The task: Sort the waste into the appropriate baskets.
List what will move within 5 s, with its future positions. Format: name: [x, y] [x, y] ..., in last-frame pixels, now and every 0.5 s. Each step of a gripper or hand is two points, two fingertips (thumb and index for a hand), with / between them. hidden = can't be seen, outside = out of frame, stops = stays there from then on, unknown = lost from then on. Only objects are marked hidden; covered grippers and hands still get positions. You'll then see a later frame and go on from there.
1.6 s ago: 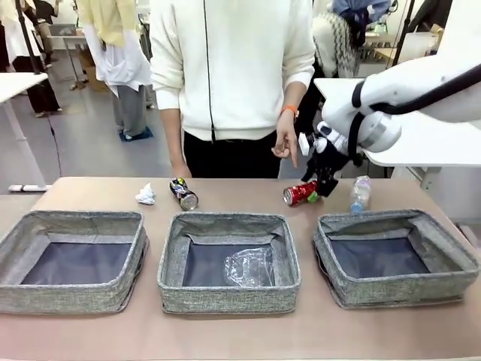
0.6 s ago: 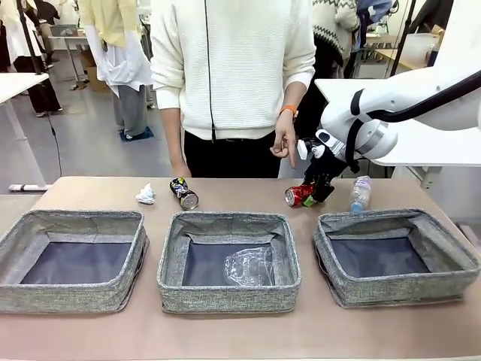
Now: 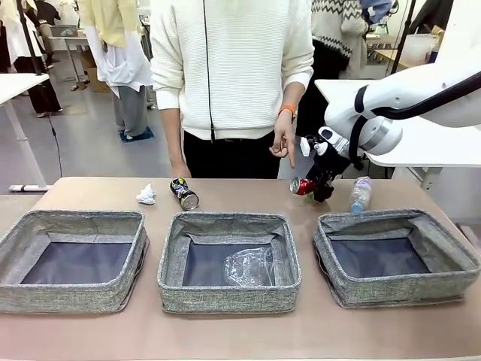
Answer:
crushed red soda can: [309, 186] [333, 169] [358, 152] [356, 147] [348, 145] [341, 143] [337, 140] [334, 137] [320, 126] [268, 86] [244, 54]
hand on the left: [190, 181]/[183, 193] [187, 182]/[180, 193] [184, 183]/[177, 194] [182, 183]/[175, 194] [180, 183]/[173, 195] [180, 183]/[173, 195] [183, 183]/[177, 195] [187, 183]/[181, 195] stops
hand on the right: [274, 152]/[293, 168] [270, 154]/[280, 164] [267, 155]/[268, 160] [268, 164]/[269, 170] [270, 175]/[274, 184] [271, 184]/[277, 195] stops
robot's right gripper: [306, 194]/[307, 198] [307, 196]/[307, 196] [337, 171]/[337, 171] [377, 178]/[377, 178] [371, 187]/[371, 187] [339, 168]/[339, 168] [339, 168]/[339, 168] [330, 166]/[330, 166] [317, 149]/[317, 149] [254, 114]/[254, 114] [237, 84]/[237, 84]

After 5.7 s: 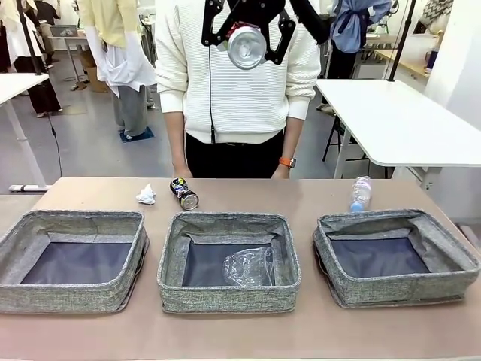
crushed red soda can: [245, 44] [246, 44] [245, 44] [245, 44] [245, 44] [247, 46] [318, 63] [377, 141] [415, 214] [404, 225] [393, 243]
hand on the right: [272, 184]/[277, 196] [272, 184]/[277, 196] [271, 183]/[275, 194] [274, 160]/[274, 168] [312, 154]/[327, 173] [328, 158]/[351, 181] stops
robot's right gripper: [238, 77]/[238, 77] [238, 77]/[238, 77] [238, 77]/[238, 77] [238, 77]/[238, 77] [238, 77]/[238, 77] [238, 77]/[238, 77] [295, 95]/[295, 95] [410, 166]/[410, 166] [405, 230]/[405, 230] [416, 236]/[389, 218] [415, 234]/[389, 216]

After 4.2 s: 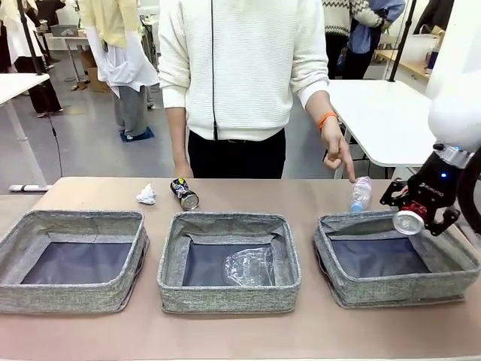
crushed red soda can: [410, 214] [400, 232] [389, 250] [384, 257] stops
hand on the left: [193, 179]/[187, 191] [194, 179]/[188, 191] [195, 178]/[188, 190] [193, 179]/[186, 191] [179, 181]/[173, 193] [172, 183]/[165, 195] [169, 183]/[162, 195] [171, 183]/[165, 195] [181, 183]/[175, 195] [201, 154]/[202, 163] [201, 145]/[189, 161]
hand on the right: [330, 158]/[352, 182] [330, 158]/[353, 182] [330, 158]/[353, 181] [319, 161]/[340, 182] [274, 179]/[283, 191] [259, 182]/[265, 193] [256, 181]/[262, 193] [256, 182]/[262, 193] [263, 183]/[268, 194] [268, 183]/[274, 195] [270, 183]/[275, 195]
robot's right gripper: [401, 229]/[401, 229] [406, 232]/[395, 224] [418, 234]/[388, 213] [402, 225]/[367, 196] [349, 143]/[335, 95] [378, 144]/[399, 86] [386, 167]/[405, 111] [383, 162]/[403, 106] stops

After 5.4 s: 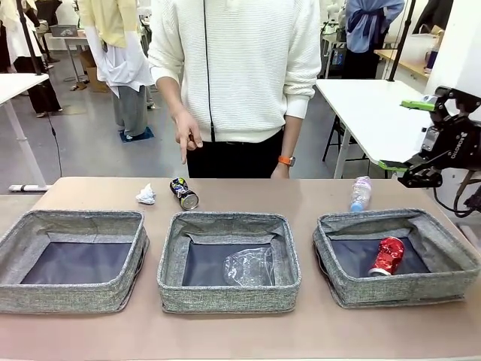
crushed black soda can: [184, 193] [184, 193] [184, 193] [184, 193] [184, 193] [184, 193] [184, 193] [184, 193] [181, 193] [177, 188] [156, 165]
hand on the left: [201, 146]/[184, 164] [202, 146]/[186, 164] [203, 146]/[186, 164] [204, 147]/[187, 165] [203, 146]/[186, 164] [205, 147]/[188, 165] [205, 147]/[189, 165] [204, 147]/[189, 165] [204, 147]/[189, 165] [200, 150]/[188, 163] [188, 171]/[182, 178]
hand on the right: [271, 183]/[276, 195] [271, 183]/[276, 195] [271, 183]/[277, 195] [271, 183]/[277, 195] [271, 183]/[276, 195] [271, 183]/[276, 195] [270, 183]/[275, 194] [269, 183]/[274, 194] [268, 183]/[274, 194] [266, 183]/[271, 194] [258, 183]/[263, 194]
robot's left gripper: outside [51, 151]/[37, 178] [148, 160]/[117, 174] [152, 160]/[121, 173] [196, 181]/[165, 192] [192, 184]/[165, 195] [190, 188]/[164, 198] [182, 194]/[174, 196] [181, 192]/[173, 196] [181, 192]/[172, 195] [161, 159]/[149, 162]

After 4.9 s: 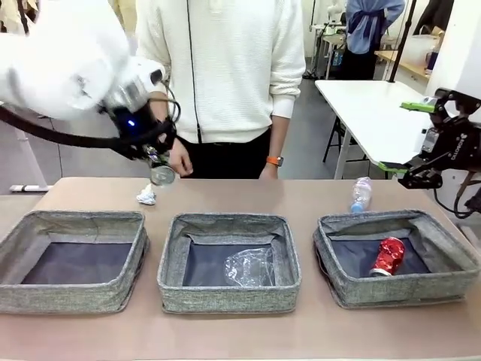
crushed black soda can: [158, 165] [149, 165] [147, 124] [206, 40] [248, 3] [251, 14] [249, 53] stops
hand on the left: [191, 169]/[185, 175] [175, 179]/[169, 189] [166, 183]/[160, 195] [164, 184]/[157, 196] [173, 185]/[166, 197] [186, 185]/[180, 197] stops
hand on the right: [259, 183]/[265, 194] [251, 182]/[257, 193] [248, 181]/[254, 193] [250, 182]/[255, 193] [259, 183]/[264, 195] [270, 184]/[275, 196] [275, 184]/[279, 196] [276, 184]/[280, 195] [274, 183]/[278, 194] [268, 159]/[265, 159] [319, 158]/[334, 177]
robot's left gripper: [165, 163]/[154, 166] [155, 171]/[142, 172] [154, 152]/[142, 154] [210, 16]/[193, 20] outside/[256, 0] [263, 17]/[245, 17] [257, 59]/[241, 58] stops

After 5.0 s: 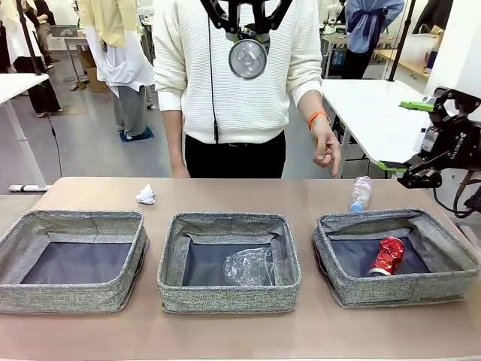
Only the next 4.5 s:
crushed black soda can: [249, 53] [283, 88] [317, 124] [351, 159] [372, 181] [371, 206] [354, 232] [351, 237] stops
hand on the left: [189, 183]/[183, 196] [189, 183]/[182, 196] [189, 183]/[182, 196] [189, 183]/[182, 196] [188, 183]/[181, 196] [188, 183]/[181, 196] [187, 183]/[180, 196] [182, 183]/[175, 195] [171, 184]/[164, 196] [164, 184]/[158, 196]
hand on the right: [319, 158]/[334, 177] [320, 160]/[336, 179] [321, 162]/[339, 182] [322, 164]/[342, 184] [325, 165]/[342, 185] [325, 166]/[342, 186] [325, 166]/[342, 187] [289, 159]/[289, 168] [262, 172]/[263, 180] [253, 184]/[259, 195]
robot's left gripper: [258, 58]/[242, 57] [258, 58]/[242, 57] [269, 65]/[253, 64] [358, 147]/[343, 147] [395, 190]/[382, 188] [403, 181]/[364, 174] [404, 184]/[364, 176] [385, 175]/[343, 166] [263, 117]/[223, 127] [131, 141]/[108, 176]
robot's right gripper: [383, 163]/[403, 107] [383, 163]/[403, 107] [391, 167]/[409, 112] outside outside outside outside outside [450, 165]/[469, 110] [380, 177]/[380, 127]

